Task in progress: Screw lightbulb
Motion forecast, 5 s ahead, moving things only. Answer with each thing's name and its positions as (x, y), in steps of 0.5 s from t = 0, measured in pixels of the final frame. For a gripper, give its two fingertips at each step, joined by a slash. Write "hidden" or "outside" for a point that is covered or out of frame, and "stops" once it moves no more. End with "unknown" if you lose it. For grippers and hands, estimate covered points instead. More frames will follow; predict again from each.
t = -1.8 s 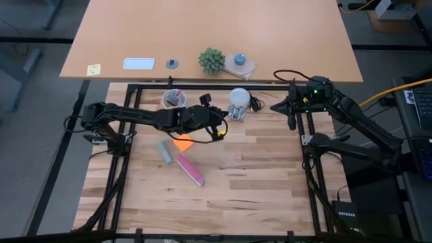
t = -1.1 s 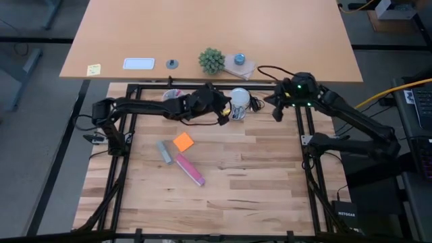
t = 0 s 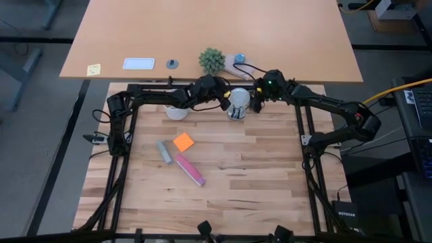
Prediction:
white lightbulb: (240, 97) (244, 103) (244, 104) (242, 103) (242, 102) (242, 102) (242, 102) (242, 102) (243, 102) (243, 103) (244, 106)
round chrome lamp base: (236, 111) (237, 114) (237, 115) (237, 116) (238, 116) (238, 116) (238, 116) (238, 116) (238, 117) stops
bundled black power cord: (255, 103) (254, 103) (254, 103) (254, 104) (254, 105) (254, 105) (254, 105) (254, 104) (252, 103) (250, 103) (242, 102)
robot's left gripper: (230, 88)/(230, 88) (234, 98)/(234, 98) (234, 104)/(234, 104) (227, 113)/(227, 113) (223, 102)/(223, 102) (229, 98)/(229, 98) (230, 92)/(230, 92) (232, 95)/(232, 95) (232, 98)/(232, 98) (234, 101)/(234, 101) (236, 110)/(236, 110)
robot's right gripper: (250, 92)/(250, 92) (249, 95)/(249, 95) (249, 95)/(249, 95) (254, 90)/(254, 90) (267, 96)/(267, 96) (261, 108)/(261, 108) (256, 104)/(256, 104) (252, 107)/(252, 107) (252, 105)/(252, 105) stops

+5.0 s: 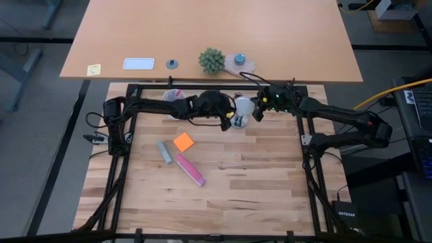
white lightbulb: (244, 106) (243, 107) (241, 109) (241, 109) (241, 109) (240, 109) (242, 112) (242, 111) (242, 110) (241, 110) (246, 117)
round chrome lamp base: (238, 120) (238, 122) (238, 123) (238, 123) (238, 123) (238, 123) (239, 124) (240, 124) (239, 124) (239, 124) (242, 129)
bundled black power cord: (242, 102) (238, 104) (237, 105) (237, 105) (237, 105) (236, 105) (236, 105) (236, 105) (236, 105) (236, 105) (227, 117)
robot's left gripper: (236, 110)/(236, 110) (237, 116)/(237, 116) (236, 100)/(236, 100) (235, 98)/(235, 98) (235, 103)/(235, 103) (234, 108)/(234, 108) (237, 117)/(237, 117) (240, 107)/(240, 107) (234, 97)/(234, 97) (234, 103)/(234, 103) (236, 116)/(236, 116)
robot's right gripper: (250, 102)/(250, 102) (246, 100)/(247, 100) (257, 106)/(257, 106) (253, 115)/(253, 115) (252, 113)/(252, 113) (250, 109)/(250, 109) (251, 107)/(251, 107) (254, 101)/(254, 101) (253, 113)/(253, 113) (251, 112)/(251, 112) (255, 107)/(255, 107)

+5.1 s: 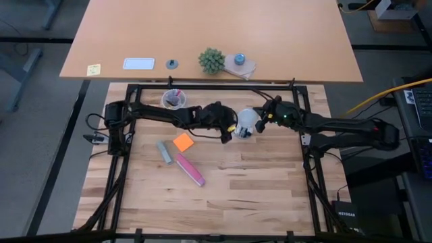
robot's left gripper: (236, 120)/(236, 120) (236, 118)/(236, 118) (235, 103)/(235, 103) (238, 105)/(238, 105) (239, 113)/(239, 113) (239, 121)/(239, 121) (237, 120)/(237, 120) (236, 115)/(236, 115) (240, 113)/(240, 113) (240, 117)/(240, 117) (238, 119)/(238, 119)
robot's right gripper: (254, 108)/(254, 108) (254, 104)/(254, 104) (259, 115)/(259, 115) (257, 122)/(257, 122) (258, 118)/(258, 118) (254, 114)/(254, 114) (248, 112)/(248, 112) (255, 113)/(255, 113) (256, 130)/(256, 130) (253, 134)/(253, 134) (253, 130)/(253, 130)

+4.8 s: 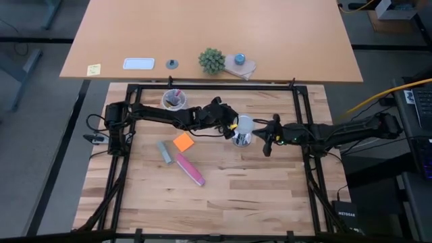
bundled black power cord: (223, 126) (223, 126) (223, 127) (225, 131) (226, 138) (227, 145) (226, 146) (226, 146) (226, 146) (227, 146) (229, 144)
robot's left gripper: (238, 118)/(238, 118) (238, 119)/(238, 119) (238, 121)/(238, 121) (237, 123)/(237, 123) (239, 128)/(239, 128) (240, 129)/(240, 129) (240, 118)/(240, 118) (240, 109)/(240, 109) (241, 113)/(241, 113) (241, 118)/(241, 118) (241, 128)/(241, 128)
robot's right gripper: (252, 131)/(252, 131) (254, 127)/(254, 127) (255, 125)/(255, 125) (258, 122)/(258, 122) (257, 120)/(257, 120) (254, 115)/(254, 115) (259, 120)/(259, 120) (257, 132)/(257, 132) (255, 129)/(255, 129) (255, 129)/(255, 129) (259, 121)/(259, 121)

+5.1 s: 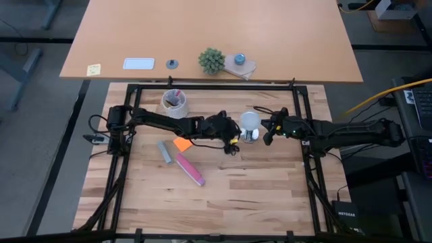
robot's left gripper: (241, 131)/(241, 131) (242, 131)/(242, 131) (242, 120)/(242, 120) (240, 112)/(240, 112) (241, 115)/(241, 115) (241, 120)/(241, 120) (241, 124)/(241, 124) (242, 129)/(242, 129) (245, 127)/(245, 127) (244, 117)/(244, 117) (239, 114)/(239, 114)
robot's right gripper: (259, 121)/(259, 121) (257, 126)/(257, 126) (265, 128)/(265, 128) (260, 131)/(260, 131) (256, 132)/(256, 132) (256, 129)/(256, 129) (257, 128)/(257, 128) (259, 124)/(259, 124) (259, 118)/(259, 118) (262, 127)/(262, 127) (257, 134)/(257, 134)

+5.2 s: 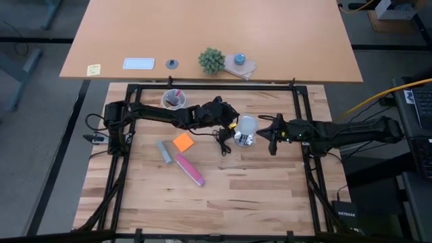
bundled black power cord: (223, 142) (223, 142) (227, 147) (227, 148) (228, 149) (228, 151) (228, 151) (228, 151) (230, 151) (239, 155) (241, 155)
robot's left gripper: (239, 115)/(239, 115) (239, 121)/(239, 121) (241, 130)/(241, 130) (242, 131)/(242, 131) (242, 127)/(242, 127) (242, 129)/(242, 129) (241, 115)/(241, 115) (241, 116)/(241, 116) (241, 123)/(241, 123) (243, 132)/(243, 132) (247, 131)/(247, 131)
robot's right gripper: (256, 132)/(256, 132) (257, 129)/(257, 129) (260, 123)/(260, 123) (259, 121)/(259, 121) (262, 119)/(262, 119) (265, 136)/(265, 136) (262, 139)/(262, 139) (258, 138)/(258, 138) (258, 134)/(258, 134) (260, 129)/(260, 129) (259, 128)/(259, 128)

